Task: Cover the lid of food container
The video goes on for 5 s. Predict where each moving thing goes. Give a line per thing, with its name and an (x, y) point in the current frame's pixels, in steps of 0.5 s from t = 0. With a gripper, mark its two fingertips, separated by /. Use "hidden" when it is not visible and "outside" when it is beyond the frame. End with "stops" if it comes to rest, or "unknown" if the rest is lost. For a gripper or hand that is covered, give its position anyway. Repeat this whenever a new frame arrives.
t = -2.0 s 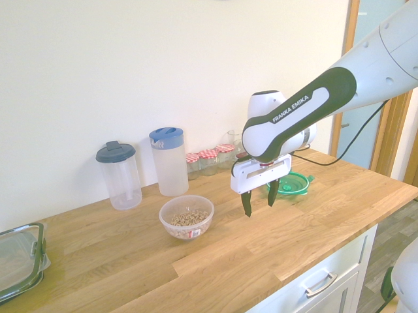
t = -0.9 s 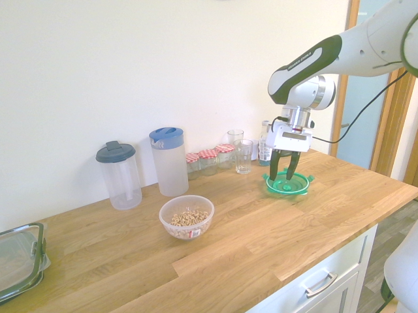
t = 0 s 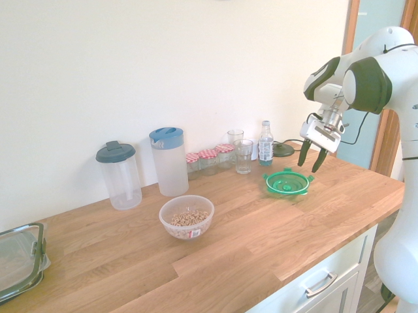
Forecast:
green container lid: (287, 183) (287, 183) (287, 183) (286, 183) (285, 181) (284, 179) (284, 173) (287, 154) (286, 148) (257, 145) (241, 141)
robot gripper: (300, 166)/(313, 172) (296, 172)/(309, 179) (293, 177)/(306, 183) (291, 181)/(304, 186) (293, 179)/(302, 183) (295, 178)/(301, 181) (297, 172)/(300, 173) (297, 147)/(300, 146) (293, 137)/(295, 135) (260, 134)/(262, 131) (231, 132)/(233, 129)

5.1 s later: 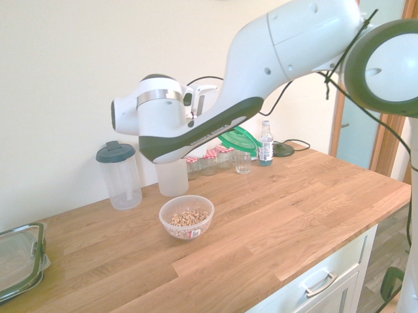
green container lid: (239, 141) (219, 160) (199, 179) (195, 188) (192, 197) (189, 201) (188, 204) (187, 206) (185, 208) (185, 211) (184, 211)
robot gripper: (227, 132)/(229, 128) (204, 155)/(205, 151) (181, 178)/(181, 174) (176, 190)/(176, 186) (172, 200)/(172, 196) (170, 209)/(168, 199) (170, 215)/(166, 197) (168, 222)/(163, 195) (166, 228)/(160, 196) (168, 224)/(165, 193) (171, 193)/(185, 167)

